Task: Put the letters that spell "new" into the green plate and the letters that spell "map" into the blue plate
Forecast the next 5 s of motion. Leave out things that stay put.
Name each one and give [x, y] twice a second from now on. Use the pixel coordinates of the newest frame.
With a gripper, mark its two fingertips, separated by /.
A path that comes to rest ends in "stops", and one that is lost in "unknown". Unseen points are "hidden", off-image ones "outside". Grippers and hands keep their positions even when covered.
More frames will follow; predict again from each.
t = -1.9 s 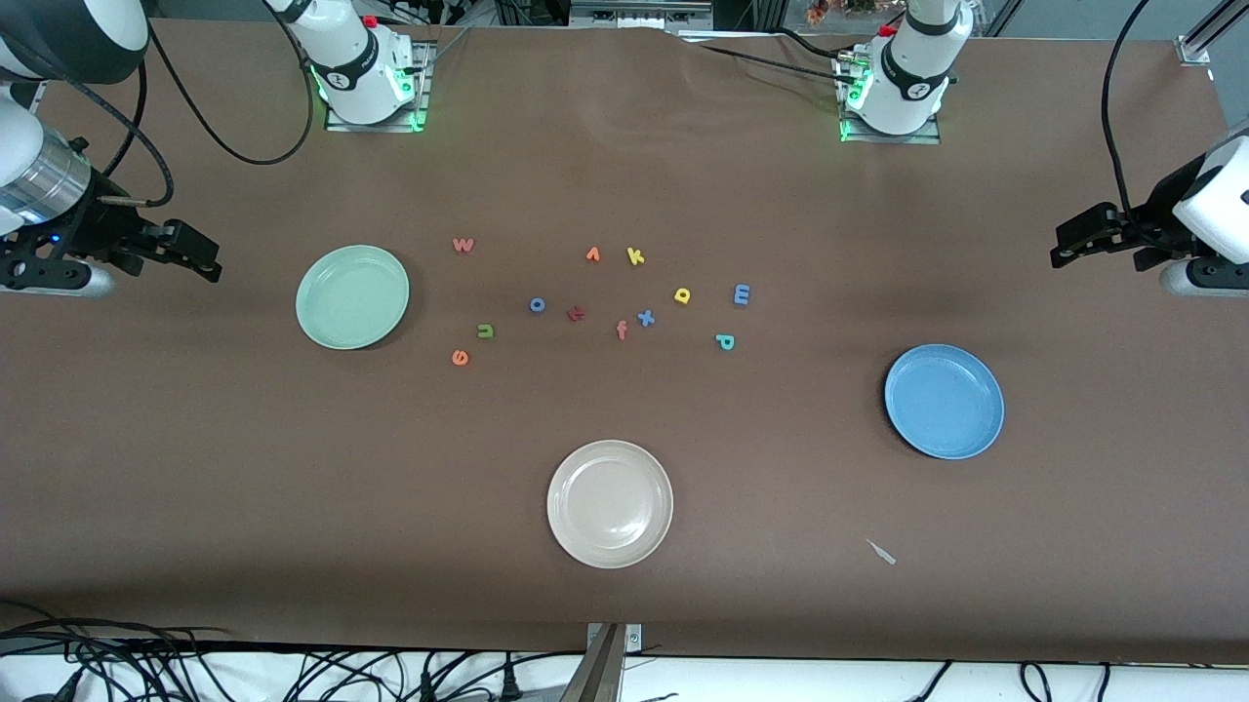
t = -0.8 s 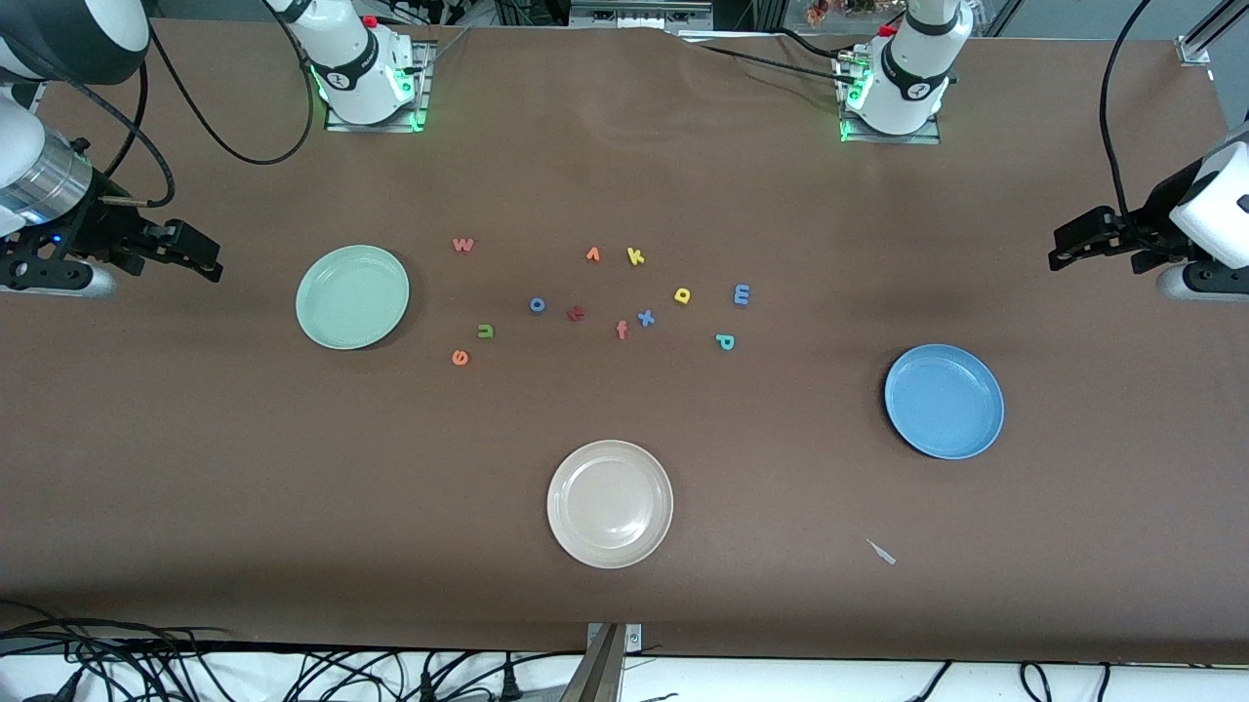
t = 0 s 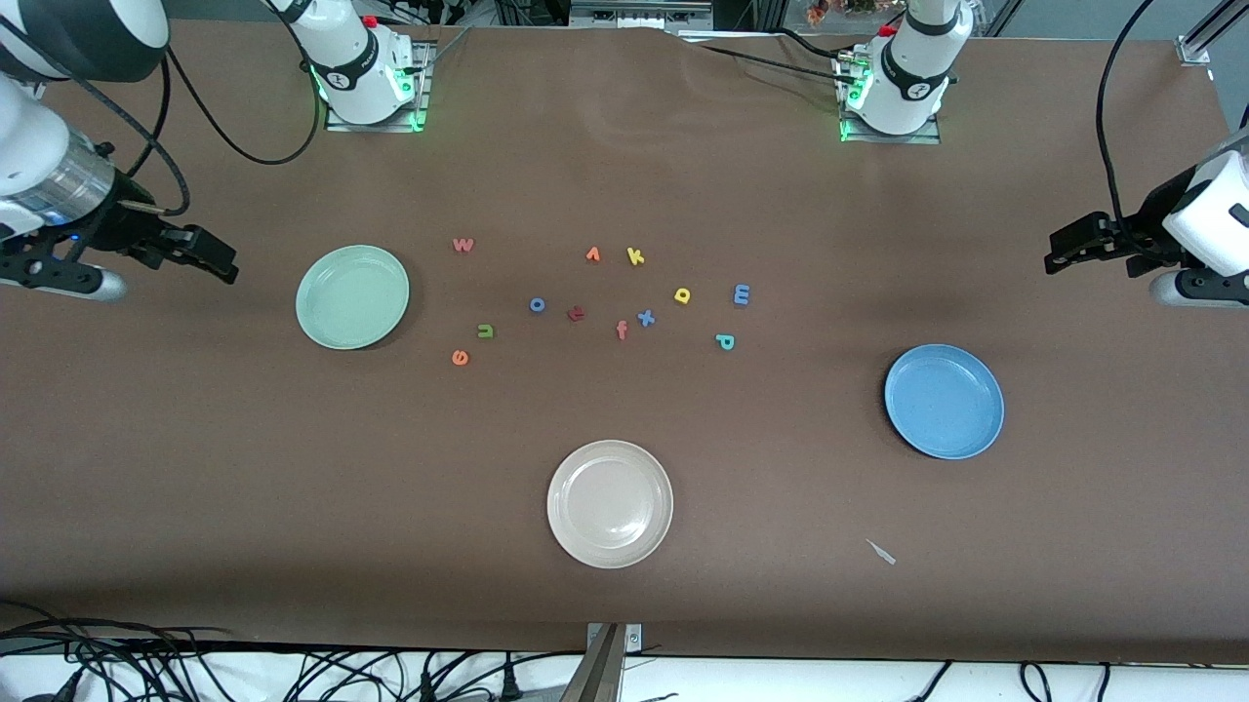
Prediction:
robot's left gripper: [1049, 265]/[1125, 268] [1010, 272]/[1085, 277] [843, 279]/[910, 287] [750, 268]/[808, 278] [726, 259]/[777, 271] [718, 278]/[766, 288] [717, 284]/[761, 292] [719, 289]/[760, 297] [723, 292]/[758, 298] [728, 294]/[749, 298] [733, 297]/[747, 299]
robot's right gripper: [162, 267]/[230, 280] [265, 312]/[329, 318] [328, 363]/[383, 374] [371, 360]/[417, 376] [414, 354]/[453, 370] [439, 350]/[473, 365] [442, 350]/[470, 363] [450, 356]/[463, 362] [385, 347]/[400, 352] [347, 296]/[362, 300] [330, 304]/[375, 318]

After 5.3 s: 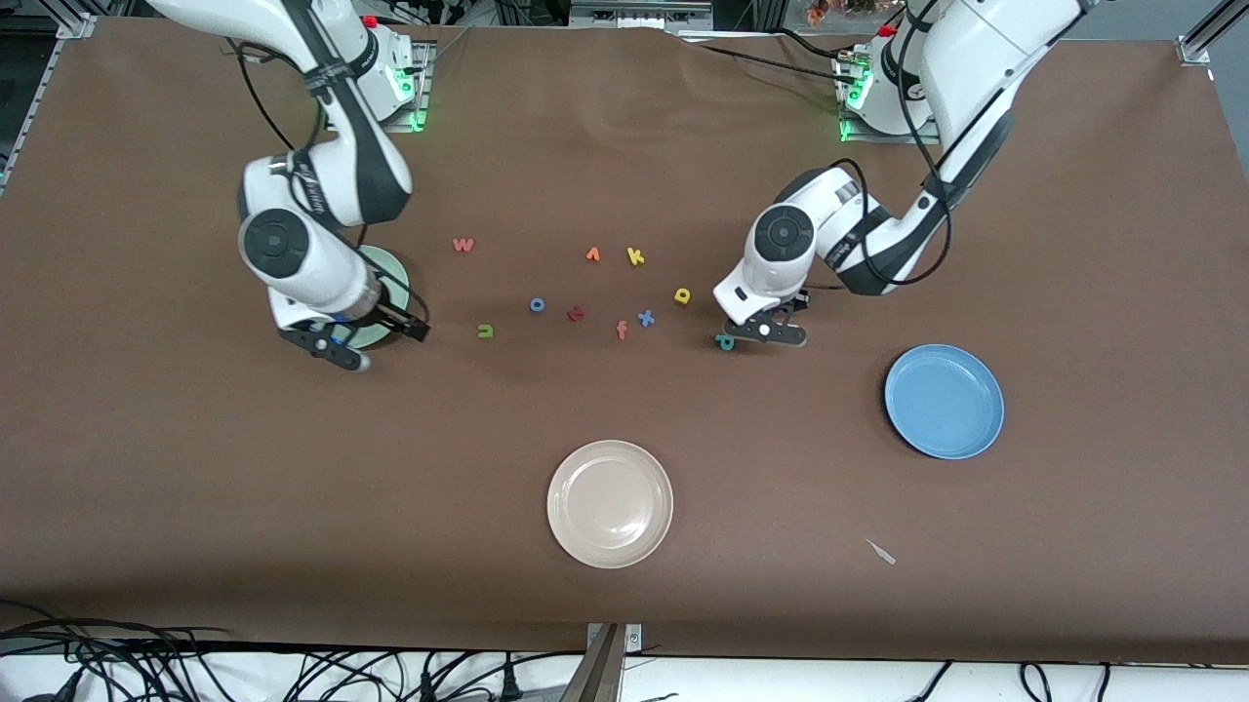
green letter n: [484, 331] [484, 331] [484, 331] [484, 331] hidden hidden hidden hidden hidden hidden [383, 298]
robot's left gripper: [755, 307]/[769, 308] [833, 337]/[848, 341] [928, 352]/[942, 359] [908, 359]/[949, 378] [825, 344]/[877, 355] [721, 298]/[772, 308] [663, 276]/[713, 285] [669, 285]/[716, 293] [664, 287]/[707, 293] [664, 288]/[700, 292] [667, 292]/[692, 295]
robot's right gripper: [369, 312]/[416, 335] [454, 307]/[481, 346] [466, 308]/[479, 349] [479, 312]/[488, 346] [485, 317]/[491, 344] [481, 322]/[487, 345] [478, 338]/[482, 350] [394, 322]/[402, 333] [368, 289]/[376, 299] [360, 276]/[386, 309] [403, 240]/[436, 277]

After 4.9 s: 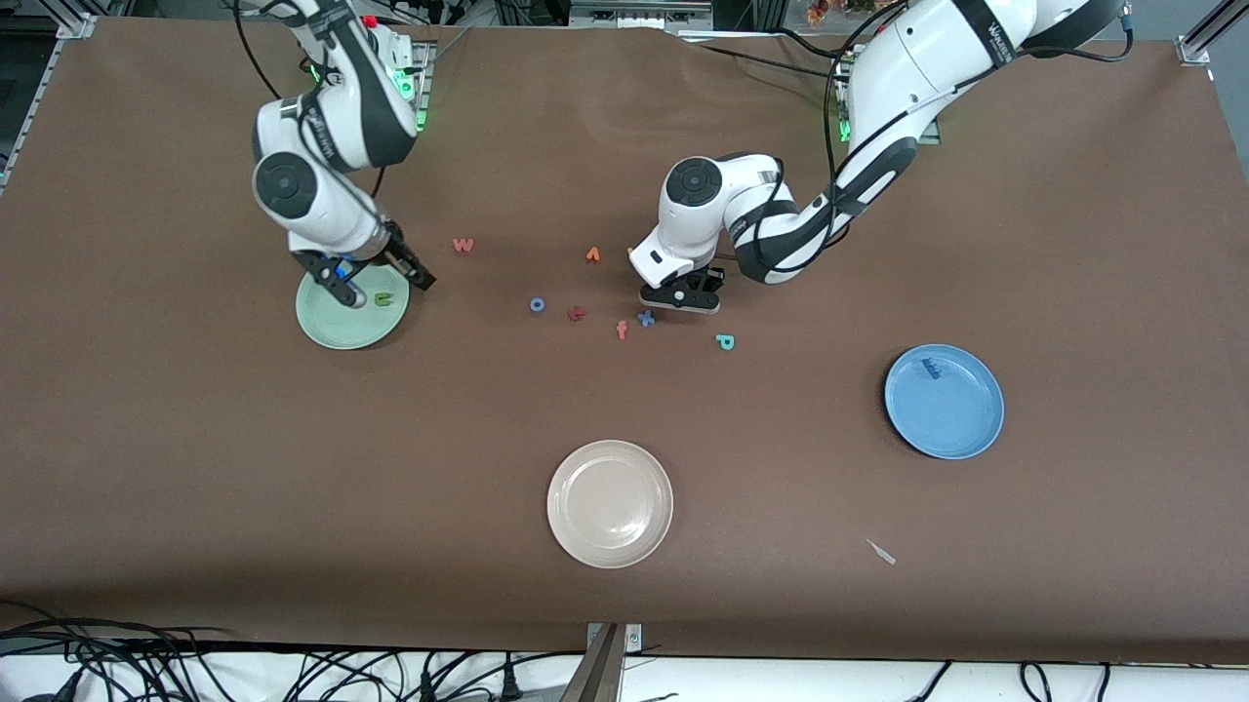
pinkish-red letter w: [463, 244] [463, 244] [463, 244] [463, 244] [463, 244] [463, 244] [463, 246] hidden hidden hidden [328, 314]
robot's left gripper: [667, 291]/[693, 295] [670, 293]/[687, 295] [685, 306]/[699, 307] [735, 319]/[750, 321] [833, 340]/[849, 344] [920, 357]/[935, 362] [915, 362]/[953, 375] [829, 360]/[881, 363] [734, 338]/[784, 334] [699, 330]/[747, 324] [702, 335]/[744, 329]
robot's right gripper: [388, 246]/[424, 281] [421, 233]/[438, 275] [446, 225]/[457, 263] [453, 233]/[462, 270] [458, 238]/[467, 274] [461, 240]/[469, 272] [465, 252]/[469, 264] [450, 254]/[456, 266] [338, 277]/[347, 287] [321, 296]/[338, 312] [274, 299]/[317, 330]

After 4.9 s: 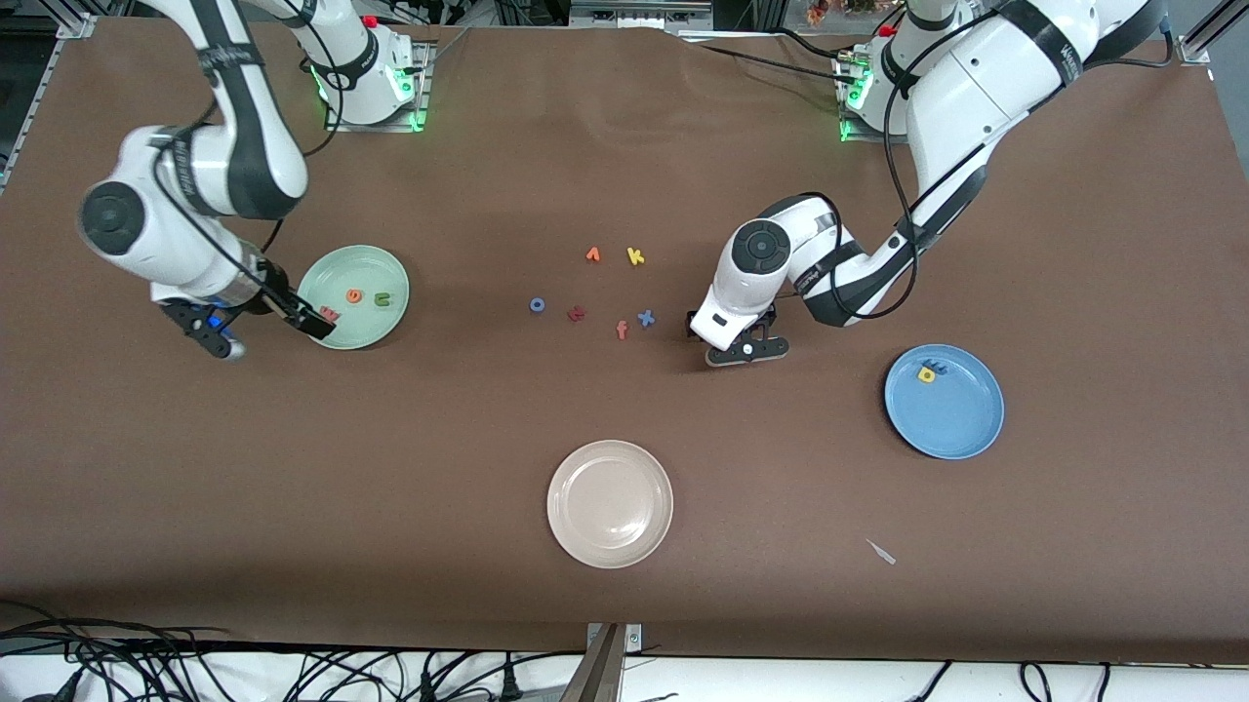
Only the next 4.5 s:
robot's left gripper: [701, 334]/[745, 328] [706, 335]/[738, 331] [711, 341]/[741, 337] [713, 341]/[737, 337] [716, 341]/[733, 338] [722, 348]/[739, 345] [777, 357]/[796, 356] [878, 369]/[897, 373] [920, 370]/[939, 378] [928, 366]/[978, 388]
robot's right gripper: [291, 298]/[328, 330] [196, 312]/[255, 327] [105, 311]/[180, 315] [110, 284]/[181, 288] [119, 287]/[190, 290] [126, 281]/[198, 284] stops

